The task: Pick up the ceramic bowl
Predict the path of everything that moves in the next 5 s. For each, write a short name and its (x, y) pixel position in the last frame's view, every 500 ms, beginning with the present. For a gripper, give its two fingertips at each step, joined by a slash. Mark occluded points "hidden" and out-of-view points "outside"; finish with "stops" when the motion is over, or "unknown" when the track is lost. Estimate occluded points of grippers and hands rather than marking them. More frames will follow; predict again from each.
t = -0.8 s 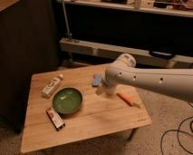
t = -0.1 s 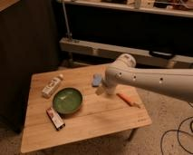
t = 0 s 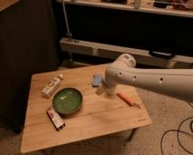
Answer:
robot's right gripper: (96, 92)/(110, 77) (96, 92)/(110, 77) (96, 92)/(110, 77) (95, 89)/(110, 76) (84, 82)/(101, 73) (76, 81)/(95, 73) (75, 81)/(95, 74) (78, 79)/(99, 79) (80, 80)/(99, 85) (80, 82)/(98, 87) (78, 85)/(95, 88)

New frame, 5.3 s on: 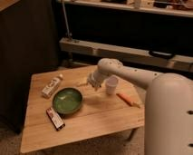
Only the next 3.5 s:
robot's right gripper: (77, 86)/(93, 89) (73, 89)/(89, 91) (74, 92)/(84, 93) (72, 93)/(85, 93) (70, 94)/(84, 94) (72, 96)/(82, 96) (77, 97)/(80, 97) (78, 94)/(79, 94)

